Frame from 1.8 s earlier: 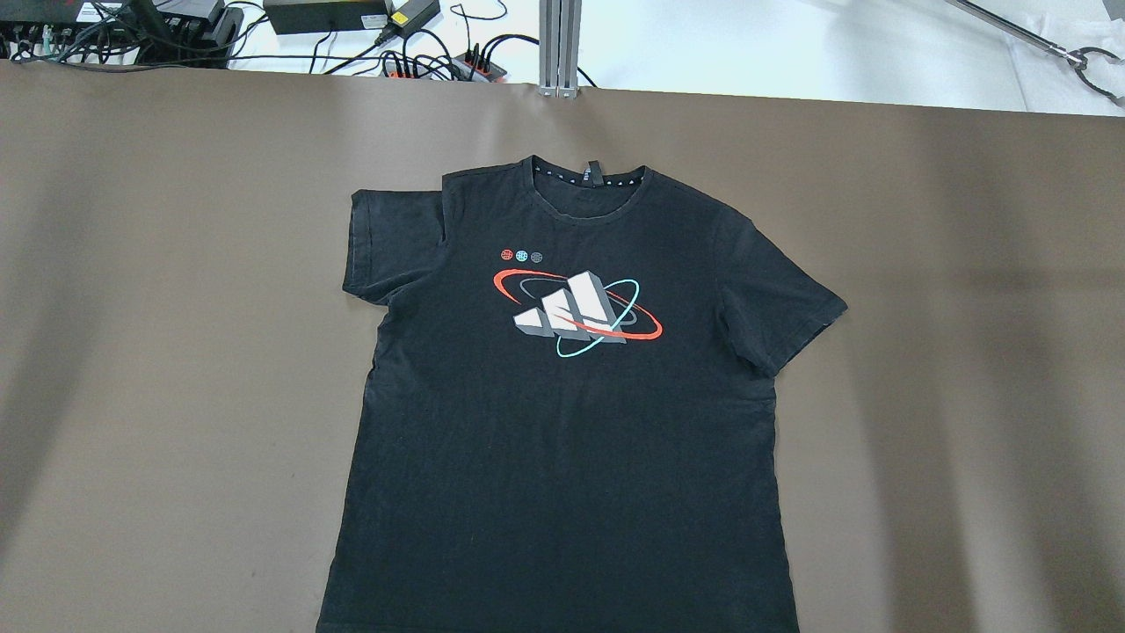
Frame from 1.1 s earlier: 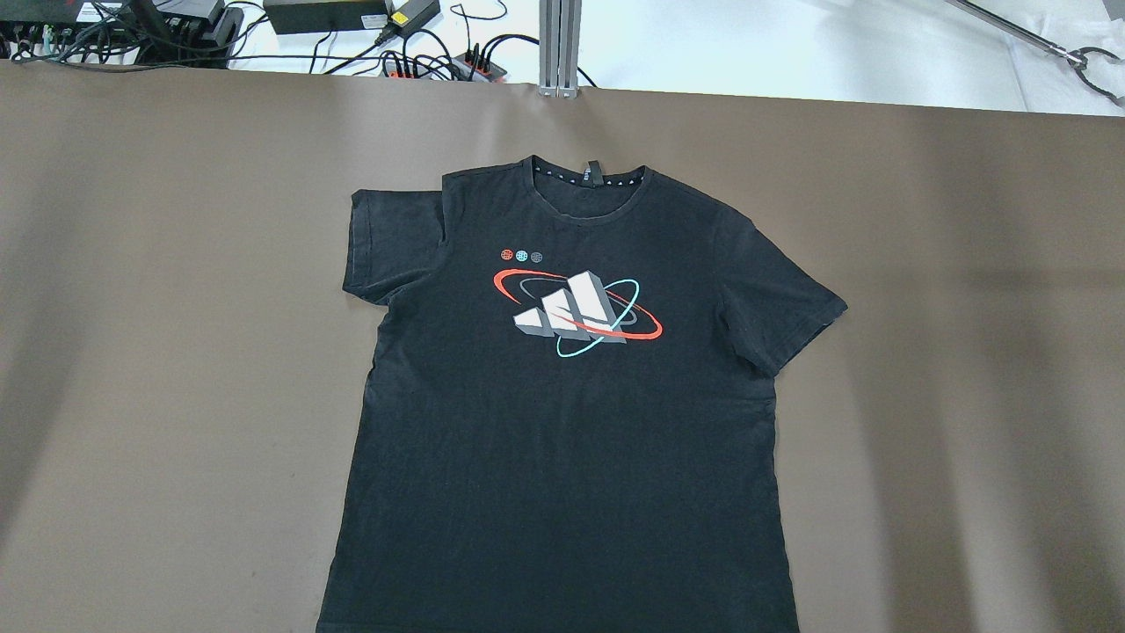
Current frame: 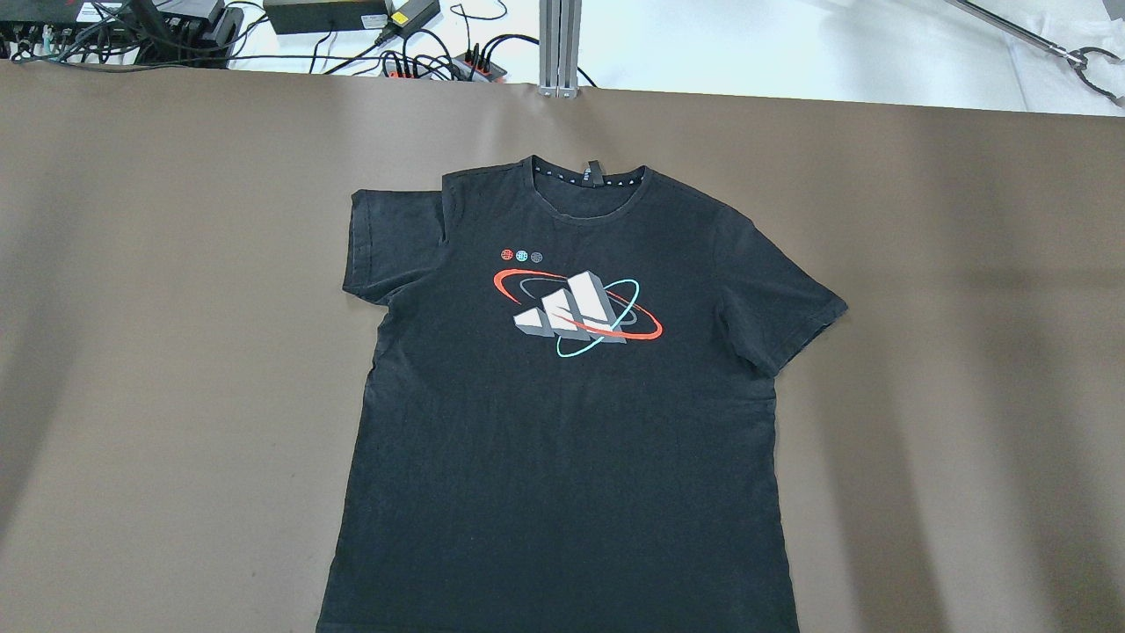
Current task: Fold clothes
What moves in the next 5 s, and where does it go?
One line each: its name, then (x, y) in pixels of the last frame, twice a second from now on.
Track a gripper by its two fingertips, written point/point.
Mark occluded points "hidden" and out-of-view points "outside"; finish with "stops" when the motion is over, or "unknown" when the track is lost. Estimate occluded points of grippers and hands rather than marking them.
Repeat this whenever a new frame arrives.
robot's right gripper: outside outside (1056, 233)/outside (871, 272)/(930, 280) (819, 286)/(859, 299) (813, 289)/(849, 302) (819, 306)/(850, 317) (831, 310)/(852, 317) (838, 297)/(839, 297) (744, 298)/(744, 298) (681, 301)/(682, 301)

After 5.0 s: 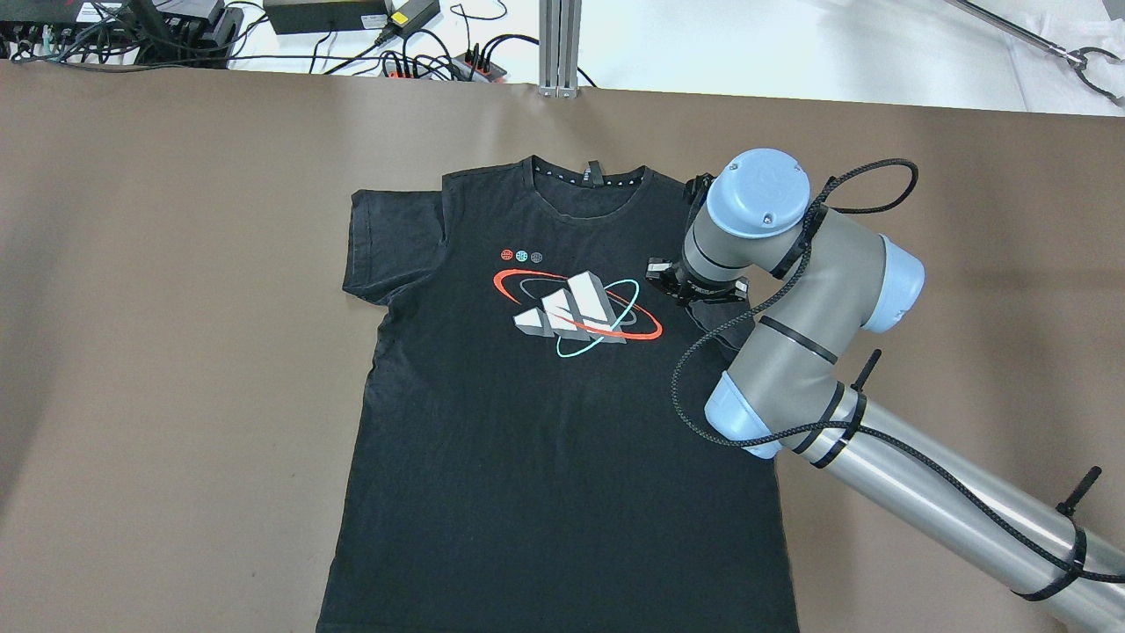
robot's left gripper: outside outside outside (60, 188)/(117, 204) (272, 220)/(310, 232) (340, 200)/(361, 207) (341, 194)/(359, 201) (346, 191)/(363, 197) (349, 197)/(362, 202) (357, 205)/(364, 207) (345, 185)/(347, 185)
robot's right gripper: (681, 301)/(682, 301) (684, 295)/(684, 295) (667, 286)/(674, 288) (634, 274)/(692, 288) stops

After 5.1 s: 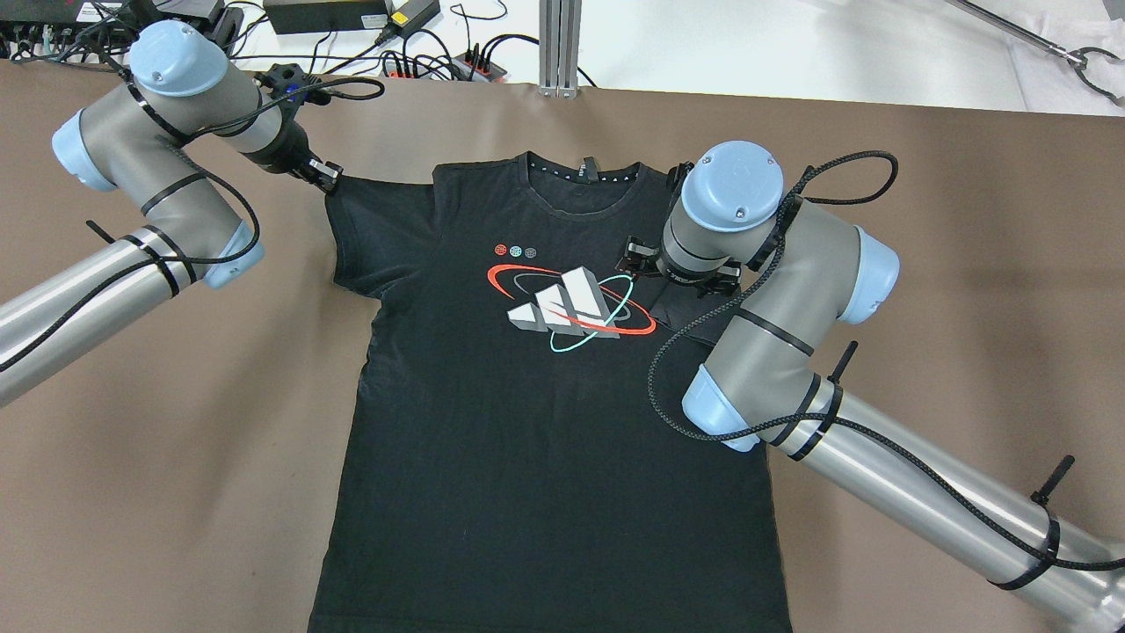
robot's left gripper: (334, 190)/(336, 190) (309, 212)/(311, 212) (340, 257)/(341, 258) (452, 281)/(454, 281) (482, 265)/(483, 266) (494, 253)/(495, 253) (460, 245)/(491, 247) (401, 264)/(457, 268) (386, 287)/(443, 291) (415, 272)/(472, 275) (421, 294)/(477, 296)
robot's right gripper: (638, 278)/(698, 292) (642, 280)/(701, 295) (645, 282)/(704, 297) (653, 287)/(713, 302) (652, 293)/(711, 307) (646, 301)/(705, 314) (641, 309)/(700, 321) stops

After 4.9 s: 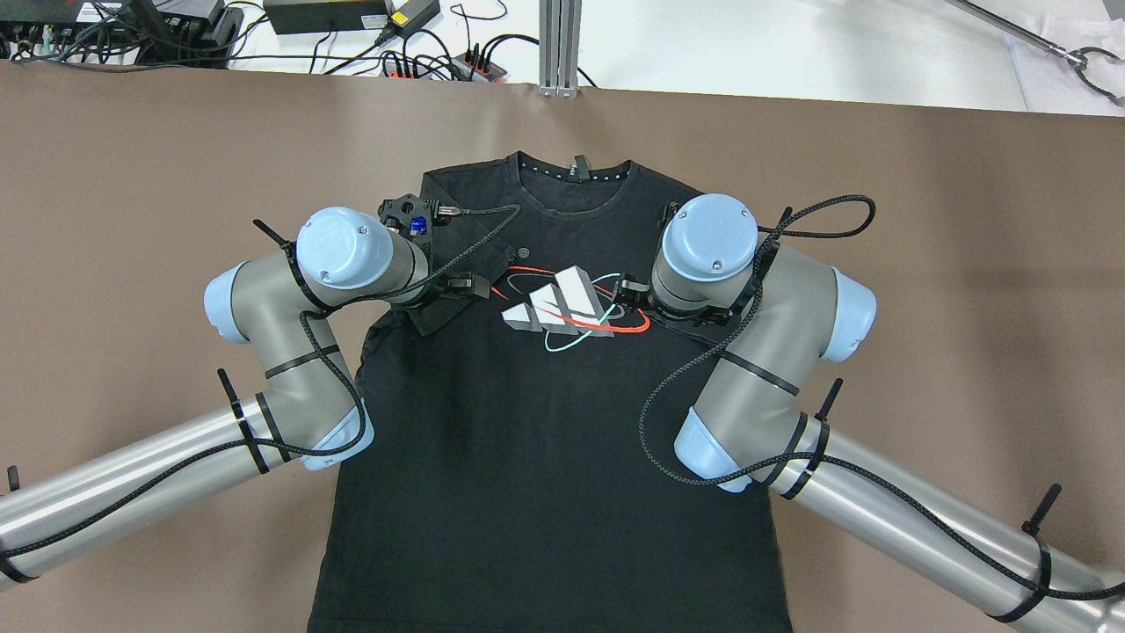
robot's left gripper: (421, 291)/(477, 294) (400, 307)/(457, 309) (382, 318)/(439, 320) (348, 359)/(407, 354) (338, 394)/(398, 381) (340, 394)/(399, 379) (336, 392)/(395, 376) (335, 389)/(395, 373) (334, 385)/(394, 370) stops
robot's right gripper: (635, 308)/(694, 321) (635, 306)/(694, 318) (634, 301)/(694, 315) (657, 346)/(719, 363) (705, 440)/(764, 476) (755, 568)/(805, 610) outside outside outside outside outside

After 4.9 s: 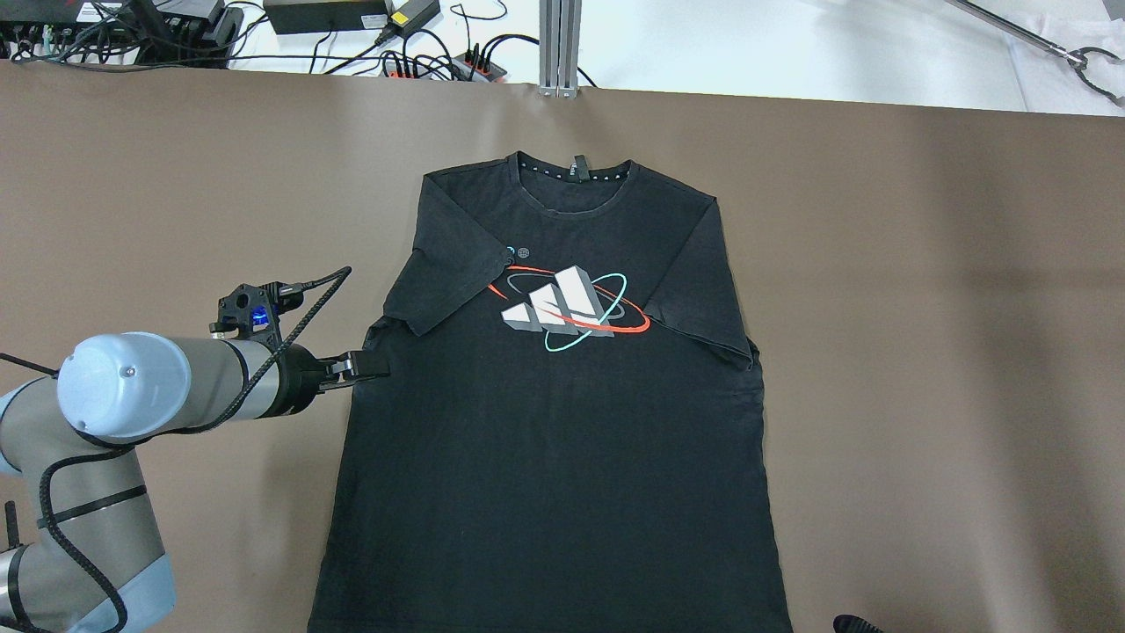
robot's left gripper: (327, 384)/(387, 368) (326, 384)/(386, 368) (325, 384)/(384, 368) (320, 400)/(379, 379) (270, 506)/(331, 484) (268, 622)/(330, 603) outside outside outside outside outside

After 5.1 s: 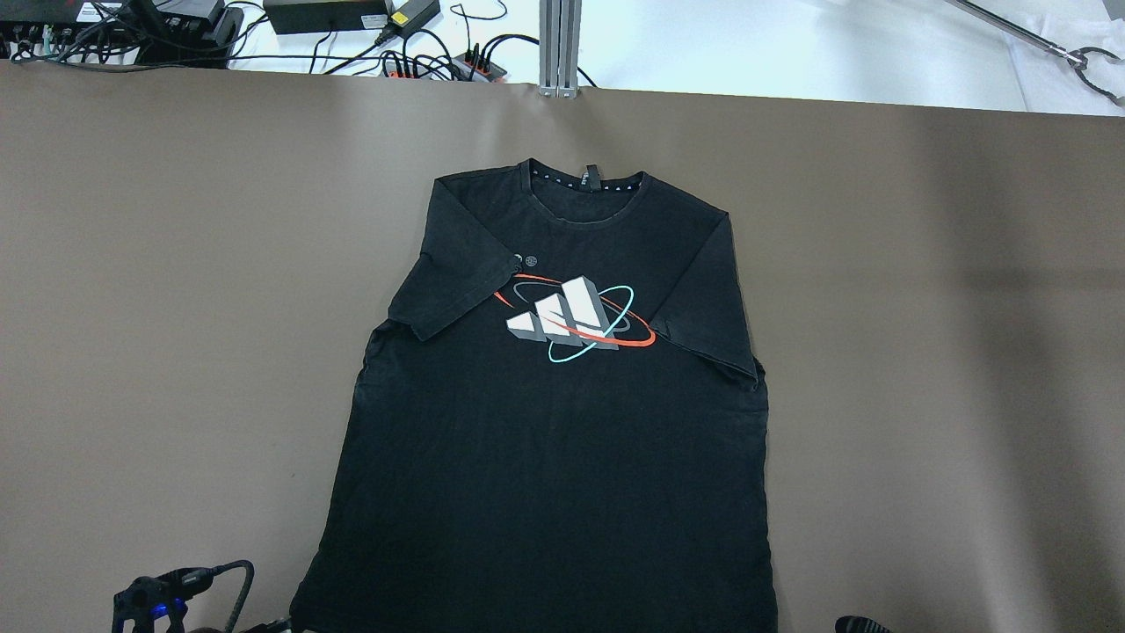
black printed T-shirt: (559, 424) (564, 409) (569, 356) (580, 319) (580, 307) (578, 300) (573, 294) stops
robot's left gripper: (300, 620)/(302, 619) (317, 513)/(319, 512) (357, 362)/(359, 361) (348, 266)/(350, 265) (356, 241)/(358, 240) (367, 223)/(368, 223) (388, 207)/(389, 206) (385, 188)/(389, 186) (369, 182)/(403, 162) (362, 184)/(410, 155) (370, 184)/(418, 154)
robot's right gripper: outside (753, 561)/(753, 561) (760, 386)/(761, 387) (838, 275)/(839, 276) (822, 243)/(823, 243) (792, 224)/(792, 225) (773, 219)/(773, 219) (770, 217)/(771, 218) (756, 208)/(776, 220) (746, 281)/(785, 309) (747, 375)/(781, 402)

